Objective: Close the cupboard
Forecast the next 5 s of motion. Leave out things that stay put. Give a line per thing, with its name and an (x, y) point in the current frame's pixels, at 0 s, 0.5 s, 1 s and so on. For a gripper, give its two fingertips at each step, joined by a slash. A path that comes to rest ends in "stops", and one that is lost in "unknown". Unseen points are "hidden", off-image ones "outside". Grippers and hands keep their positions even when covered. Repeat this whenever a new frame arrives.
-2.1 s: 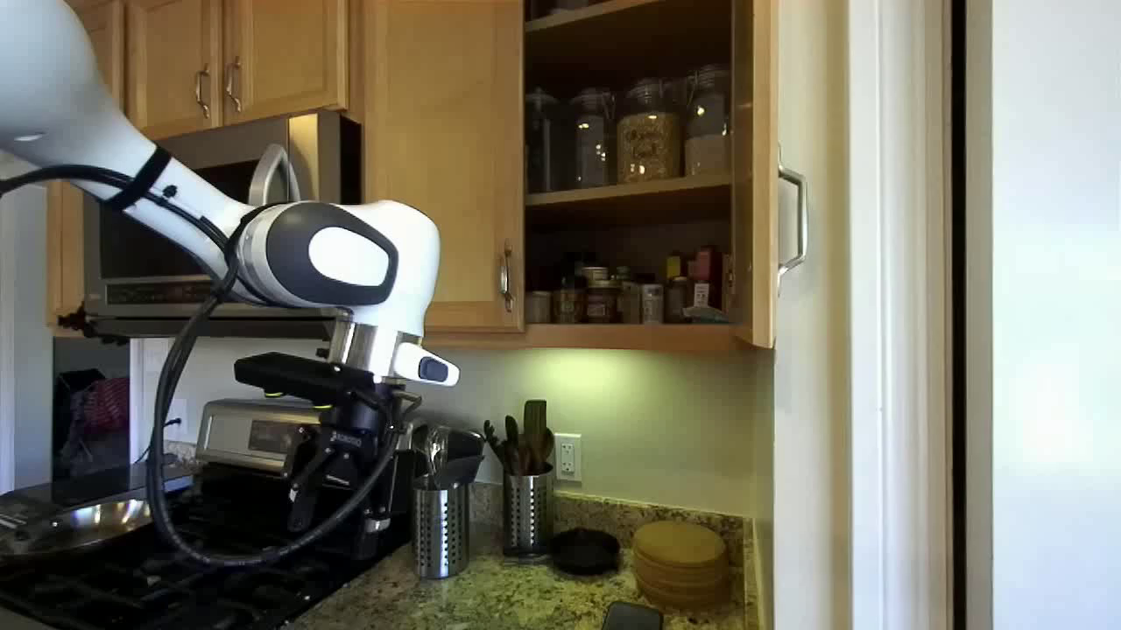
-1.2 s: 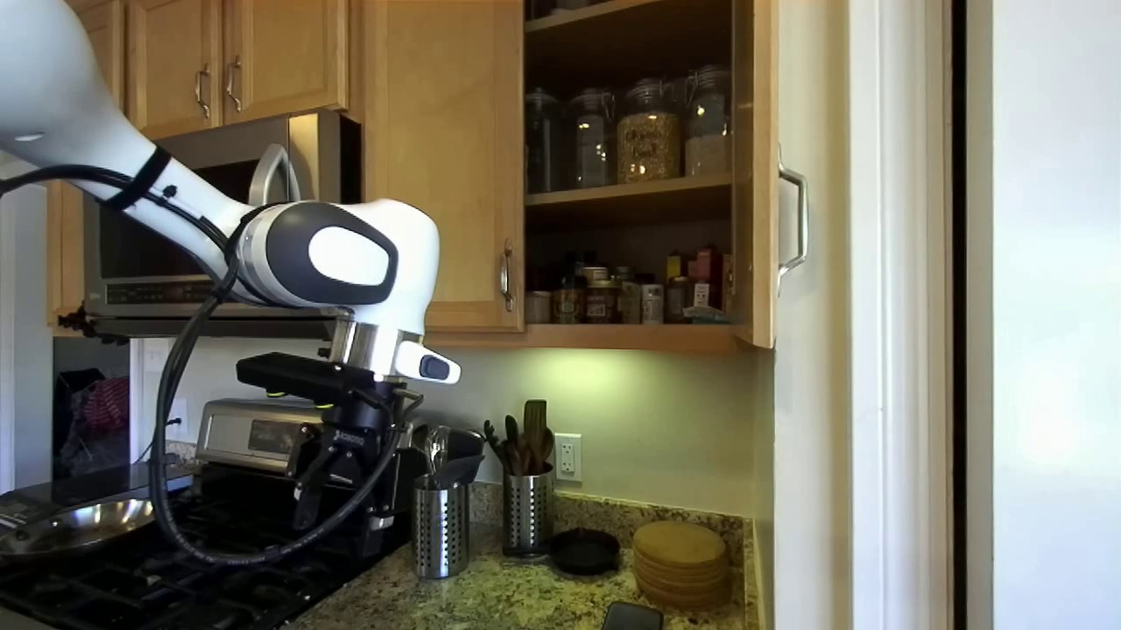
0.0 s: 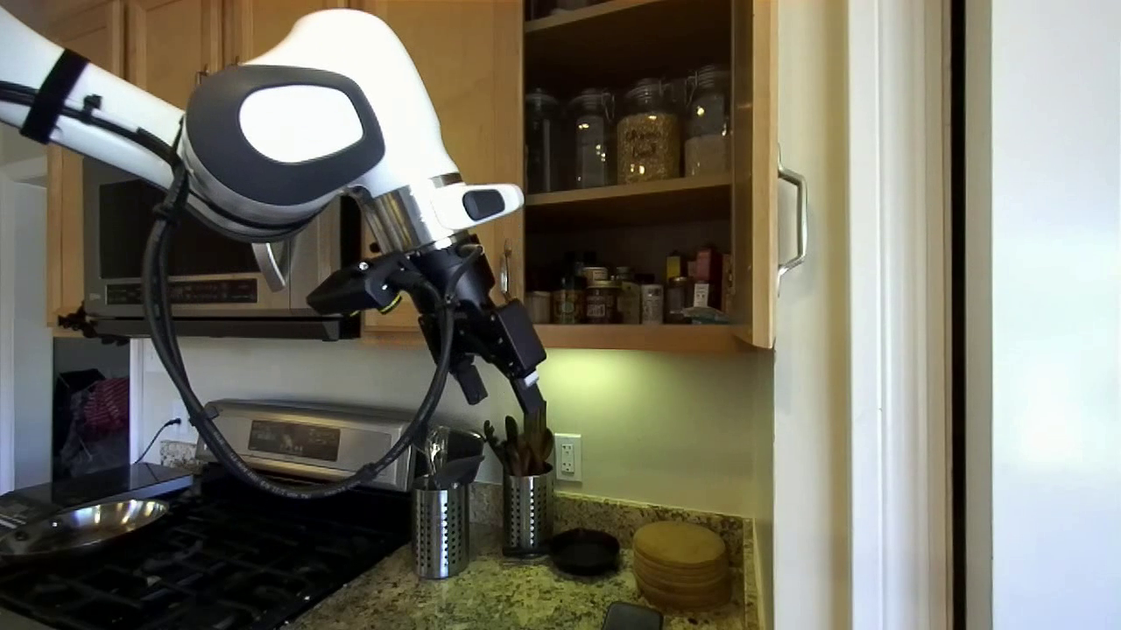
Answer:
wooden cupboard door with metal handle: (755, 171) (755, 171) (755, 171) (755, 171) (755, 171) (755, 171) (735, 171) (698, 170) (670, 169) (656, 169) (641, 168)
gripper: (533, 408)/(481, 401) (549, 388)/(496, 386) (598, 370)/(539, 370) (677, 316)/(601, 328) (727, 300)/(643, 324) (766, 317)/(676, 340) (775, 330)/(684, 340) (714, 307)/(632, 311) (577, 300)/(510, 287) (506, 312)/(442, 289) (571, 347)/(500, 327)

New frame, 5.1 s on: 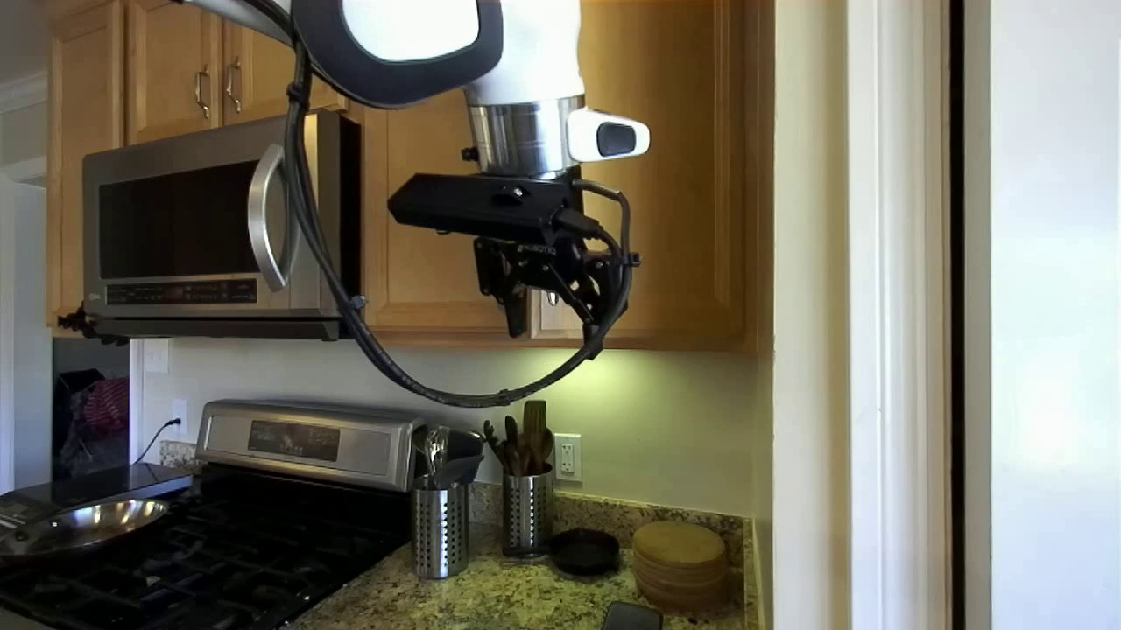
gripper: (592, 355)/(521, 336) (609, 362)/(575, 350) (582, 329)/(581, 328) (537, 316)/(535, 314) (472, 291)/(470, 290) (436, 317)/(434, 315) (484, 353)/(482, 352) (562, 320)/(560, 319) (602, 268)/(599, 267) (592, 258)/(590, 257) (575, 265)/(573, 263)

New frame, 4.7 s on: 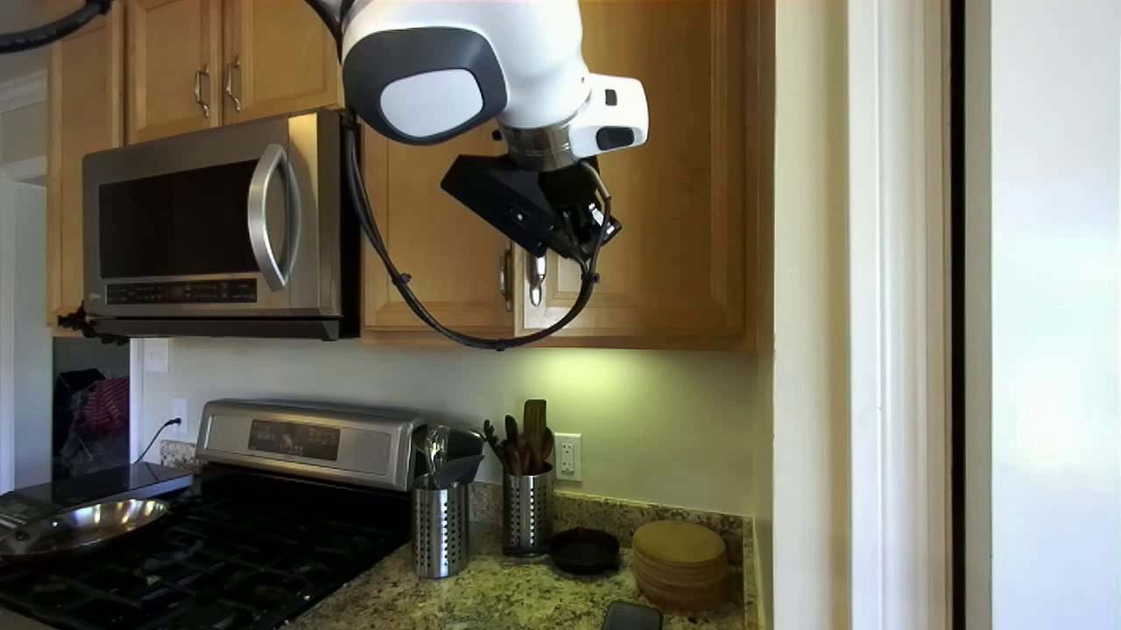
gripper: (587, 261)/(585, 259) (553, 262)/(551, 261) (533, 261)/(530, 260) (535, 277)/(533, 276) (556, 330)/(554, 329) (558, 326)/(556, 324) (540, 304)/(538, 303) (536, 307)/(534, 306) (551, 323)/(544, 320) (564, 389)/(528, 380) (553, 401)/(494, 391)

